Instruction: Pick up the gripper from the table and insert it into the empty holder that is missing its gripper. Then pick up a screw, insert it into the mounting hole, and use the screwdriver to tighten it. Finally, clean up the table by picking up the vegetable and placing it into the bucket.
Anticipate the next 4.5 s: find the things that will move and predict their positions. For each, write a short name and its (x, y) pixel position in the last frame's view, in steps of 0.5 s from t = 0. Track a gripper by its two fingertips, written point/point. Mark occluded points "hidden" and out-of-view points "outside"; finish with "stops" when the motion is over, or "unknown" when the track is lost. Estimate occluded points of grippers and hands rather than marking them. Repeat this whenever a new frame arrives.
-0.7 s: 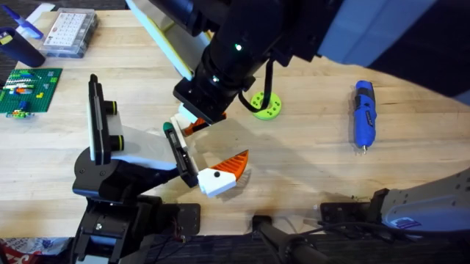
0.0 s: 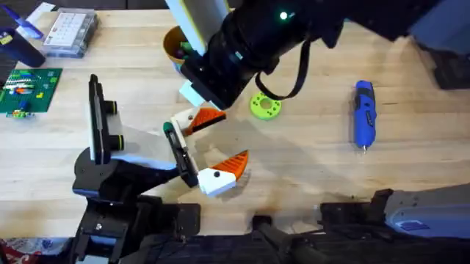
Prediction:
right gripper: (201, 100)/(203, 96) (198, 104)/(201, 99) (195, 107)/(198, 103) (192, 111)/(195, 106) (192, 114)/(195, 109) (192, 115)/(195, 111) (192, 117)/(195, 112) (192, 119)/(195, 114) (191, 120)/(194, 115) (188, 124)/(202, 104)

